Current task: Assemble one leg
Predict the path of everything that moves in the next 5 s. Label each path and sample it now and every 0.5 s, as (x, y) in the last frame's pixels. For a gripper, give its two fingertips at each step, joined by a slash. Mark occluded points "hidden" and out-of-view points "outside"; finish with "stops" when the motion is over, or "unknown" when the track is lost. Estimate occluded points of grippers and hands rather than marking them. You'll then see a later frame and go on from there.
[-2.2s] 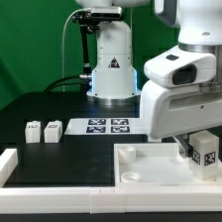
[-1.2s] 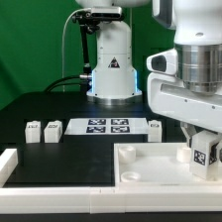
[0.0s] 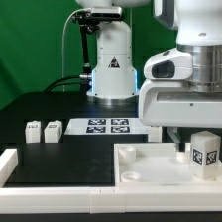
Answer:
robot gripper: (182, 149)/(220, 151) (184, 154)/(220, 146) (182, 154)/(220, 145) (186, 152)/(220, 148) (191, 152)/(219, 149) (192, 149)/(216, 156) (194, 147)/(213, 162) (190, 147)/(216, 159) (184, 150)/(220, 153) (185, 156)/(220, 147) (193, 154)/(215, 150)

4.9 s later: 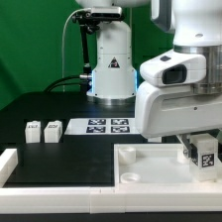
robot gripper: (193, 155)/(215, 149) (194, 151)/(214, 155) (194, 147)/(212, 162) (190, 145)/(219, 162) (186, 148)/(220, 156) (183, 151)/(220, 150) (181, 154)/(220, 146) (186, 153)/(220, 147) (191, 152)/(218, 149) (191, 150)/(219, 153) (192, 146)/(213, 161)

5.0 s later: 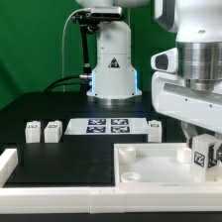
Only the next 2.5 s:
robot gripper: (192, 146)/(213, 161) (190, 144)/(217, 163) (189, 143)/(220, 164) (184, 147)/(220, 156) (188, 149)/(220, 154) (192, 151)/(220, 152)

